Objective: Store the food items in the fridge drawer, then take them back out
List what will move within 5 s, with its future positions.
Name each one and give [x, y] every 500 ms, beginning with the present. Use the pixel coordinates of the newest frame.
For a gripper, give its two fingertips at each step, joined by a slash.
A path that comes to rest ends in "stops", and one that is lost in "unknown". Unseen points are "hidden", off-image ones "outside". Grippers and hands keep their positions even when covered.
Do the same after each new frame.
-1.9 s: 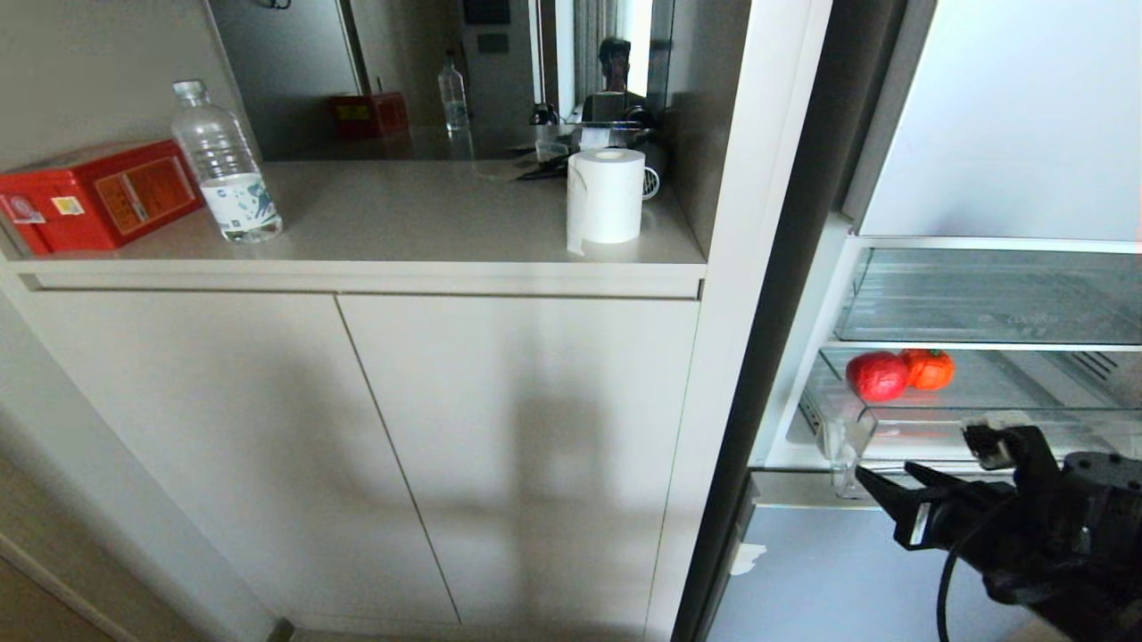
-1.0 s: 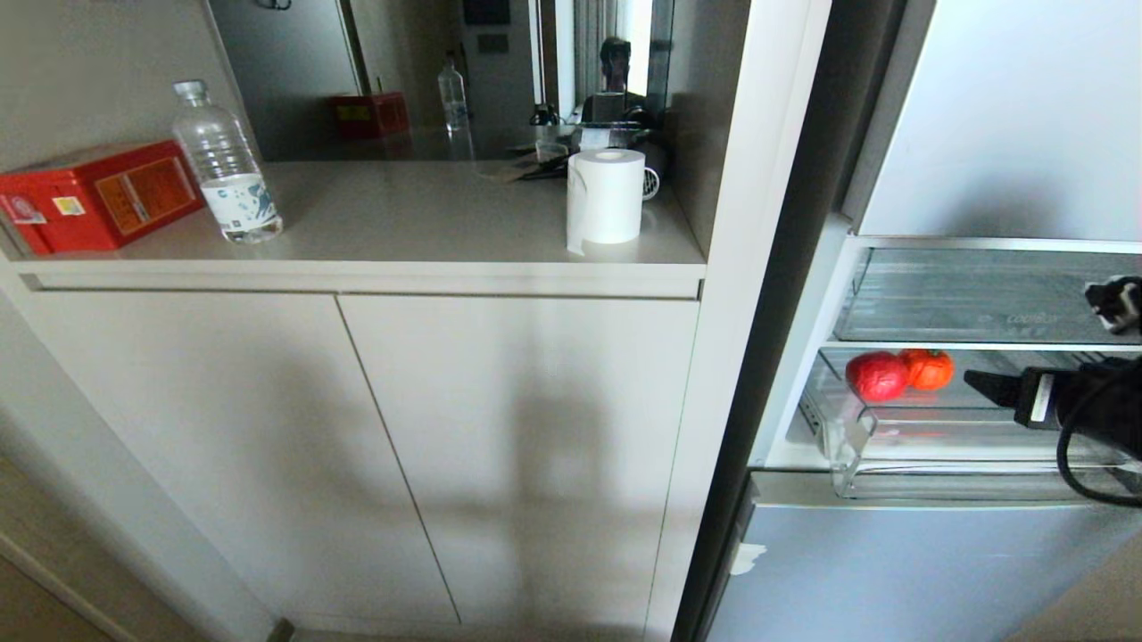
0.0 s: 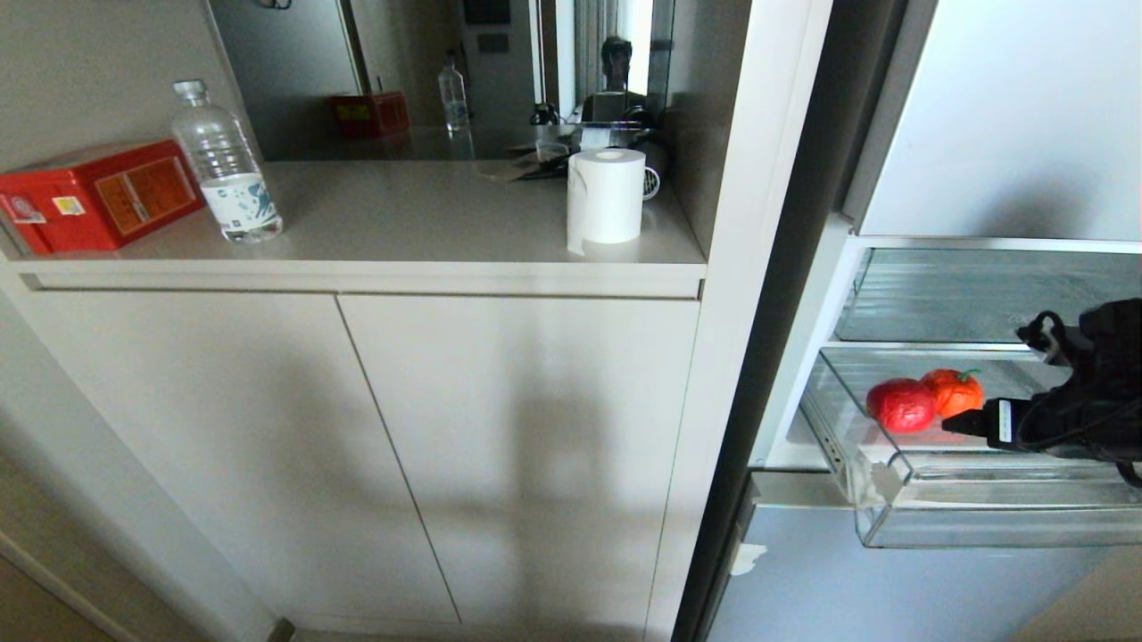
clear plastic fridge drawer: [999, 444] [1009, 463] [1015, 476] [1021, 487] stops
round red fruit: [901, 405] [916, 425] [930, 439] [937, 451] [937, 451] [938, 451] [940, 451] [938, 450] [934, 448] [947, 440] [1018, 439]
small orange pumpkin: [951, 394] [968, 413] [980, 424] [989, 435] stops
robot's right gripper: [948, 421]/[1041, 434] [998, 453]/[1102, 467] [1014, 487]/[1120, 495] [1003, 475]/[1106, 484] [925, 438]/[1016, 447] [894, 430]/[979, 439] [886, 430]/[970, 440] [881, 438]/[963, 449] [886, 442]/[967, 453] [901, 443]/[960, 451] [968, 421]/[1038, 430]

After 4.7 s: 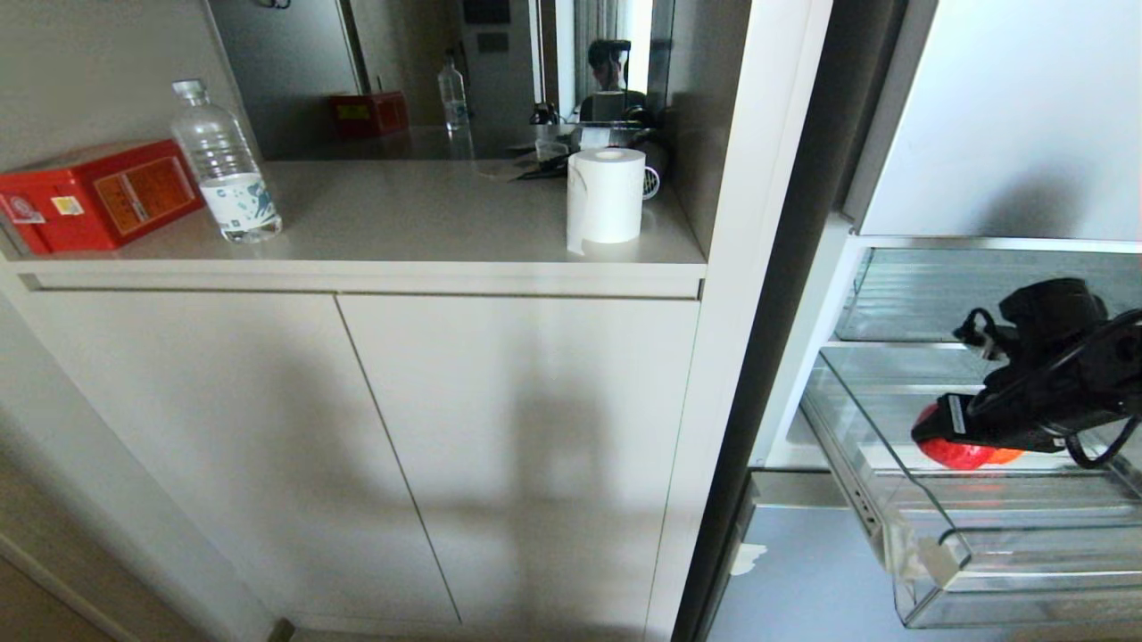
clear plastic fridge drawer: [1021, 487] [1021, 487] [1020, 486] [1007, 482] [855, 433] [716, 406] stops
round red fruit: [956, 435] [1071, 442] [1140, 446] hidden hidden hidden hidden hidden hidden hidden hidden
small orange pumpkin: [989, 435] [989, 435] [987, 435] [975, 430] [819, 380] [693, 358] stops
robot's right gripper: [919, 431]/[980, 440] [1048, 423]/[1130, 434] outside outside stops

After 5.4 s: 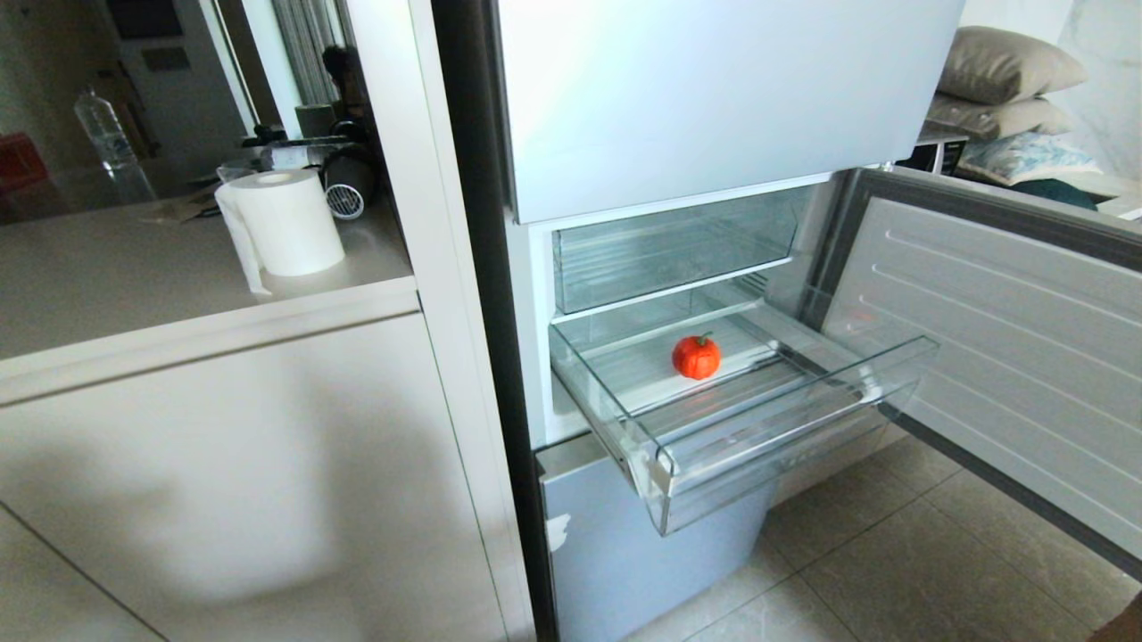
clear plastic fridge drawer: [721, 405] [721, 405] [721, 405] [721, 405] [721, 405] [721, 405] [733, 434] [741, 450] stops
small orange pumpkin: [698, 357] [698, 357] [698, 357] [698, 357] [698, 357] [698, 357] [705, 380] [709, 392] stops
robot's right gripper: outside outside outside [1110, 344]/[1113, 344] [1041, 398]/[1044, 398] [1001, 363]/[1003, 363] [956, 360]/[958, 360] [893, 366]/[895, 366] [782, 383]/[797, 381] [720, 387]/[766, 378] [692, 388]/[746, 379]

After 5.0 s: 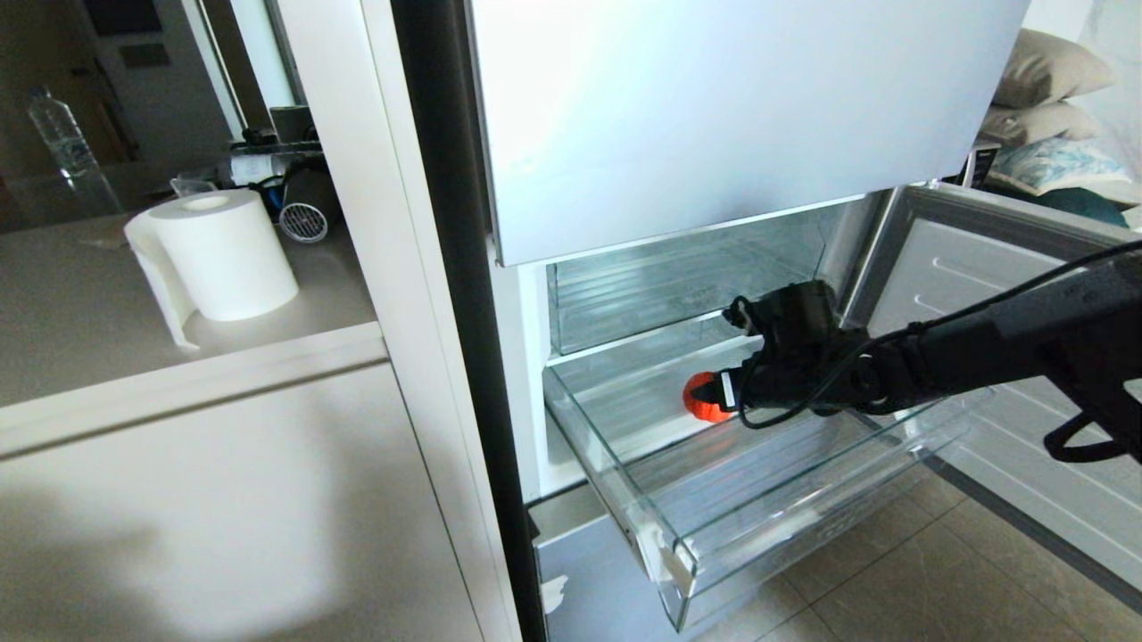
small orange pumpkin: [710, 396] [711, 394] [714, 392] [742, 370] [862, 333] [1039, 312] hidden hidden hidden hidden hidden
robot's right gripper: [692, 388]/[746, 379] [681, 400]/[737, 391] [689, 397]/[729, 392] [707, 379]/[751, 374] [789, 334]/[846, 331] [1052, 302]/[1140, 316] outside stops

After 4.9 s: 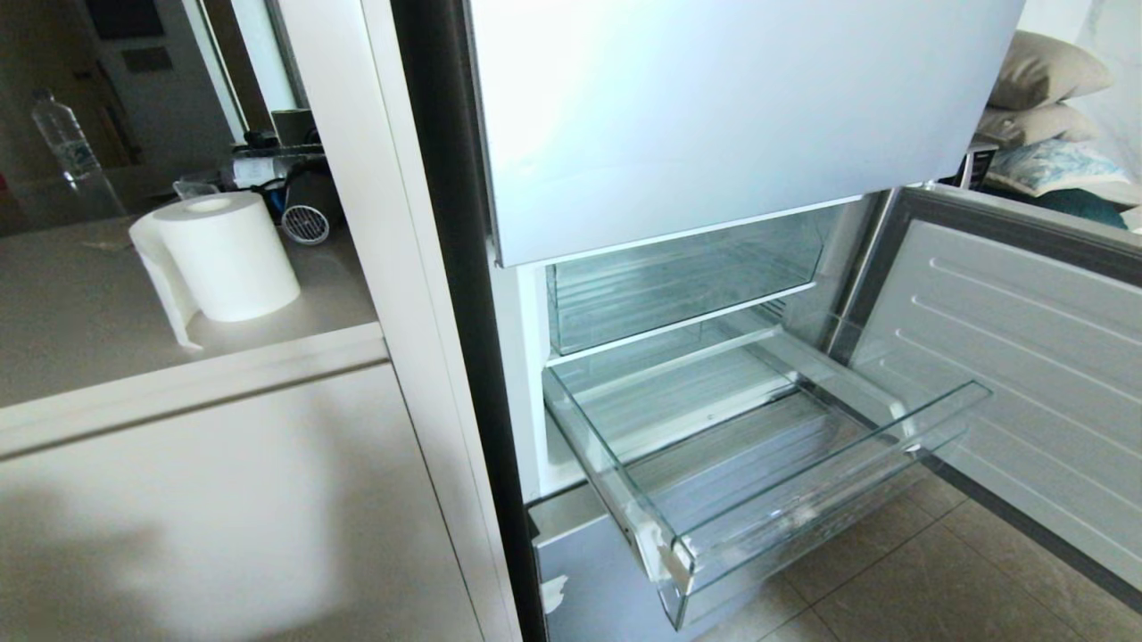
clear plastic fridge drawer: [744, 457] [744, 457] [744, 457] [744, 457] [744, 457] [744, 457] [744, 457] [743, 455] [722, 431] [701, 406] [676, 375]
robot's right gripper: outside outside outside outside outside outside outside [985, 543]/[987, 543] [888, 538]/[890, 538] [788, 435]/[790, 435] [753, 416]/[754, 416]

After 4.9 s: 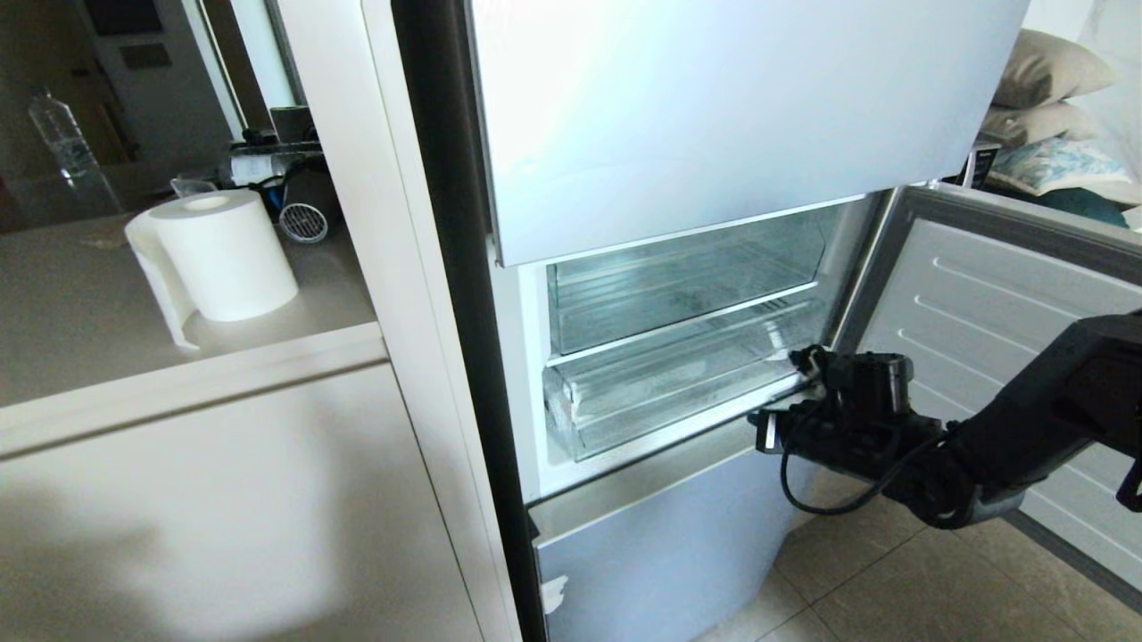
clear plastic fridge drawer: [676, 376] [671, 370] [671, 369] [671, 369] [671, 369] [671, 369] [671, 369] [670, 357] [666, 336] [662, 316] [662, 316]
robot's right gripper: [751, 413]/[752, 413] [791, 428]/[792, 428] [923, 474]/[925, 474] [1086, 554]/[1089, 554] outside outside outside outside outside outside outside

